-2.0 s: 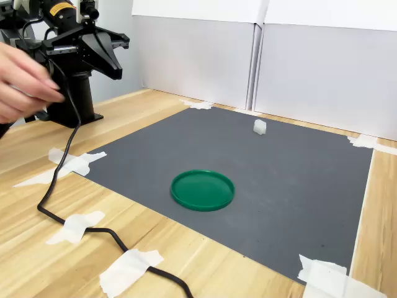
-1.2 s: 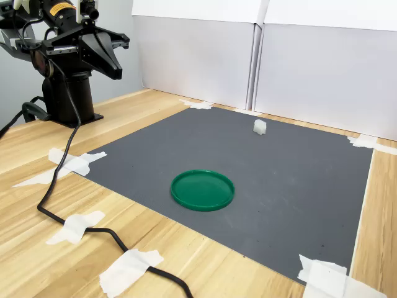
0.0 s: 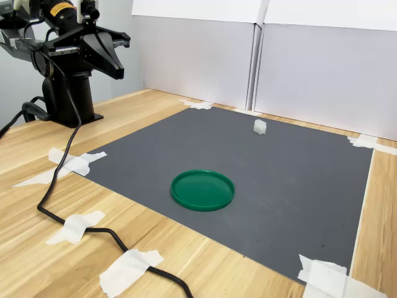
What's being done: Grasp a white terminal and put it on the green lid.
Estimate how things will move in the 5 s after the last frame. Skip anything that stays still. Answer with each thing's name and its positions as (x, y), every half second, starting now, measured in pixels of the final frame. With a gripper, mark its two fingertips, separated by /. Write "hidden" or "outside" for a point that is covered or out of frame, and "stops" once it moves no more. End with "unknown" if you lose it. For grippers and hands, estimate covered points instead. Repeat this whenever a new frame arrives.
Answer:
black robot gripper: (118, 79)/(122, 78) (119, 78)/(123, 77) (119, 78)/(123, 77) (119, 75)/(123, 73) (124, 74)/(129, 72) (133, 75)/(138, 74) (141, 77)/(147, 76) (171, 77)/(177, 73) (214, 76)/(220, 67) (236, 99)/(240, 90) (257, 122)/(261, 114)

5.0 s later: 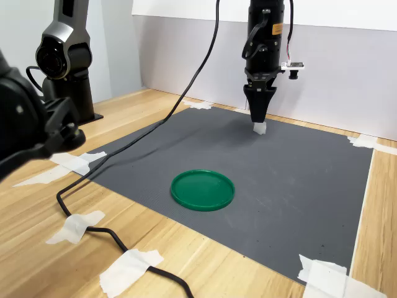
white terminal block: (260, 127) (260, 127) (260, 127) (261, 127) (258, 122) (235, 135) (213, 147) (198, 161) (195, 176) (190, 183) (190, 183)
black robot gripper: (257, 122)/(261, 114) (259, 128)/(262, 119) (261, 133)/(264, 124) (264, 130)/(265, 127) (264, 125)/(265, 122) (242, 139)/(245, 135) (220, 152)/(224, 147) (206, 167)/(211, 161) (203, 182)/(208, 176) (198, 184)/(212, 166) (181, 89)/(199, 84)

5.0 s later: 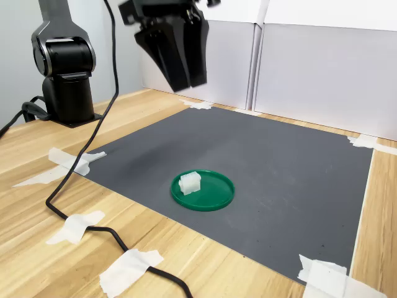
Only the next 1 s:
black robot gripper: (181, 89)/(199, 84) (157, 88)/(169, 84) (134, 86)/(139, 83)

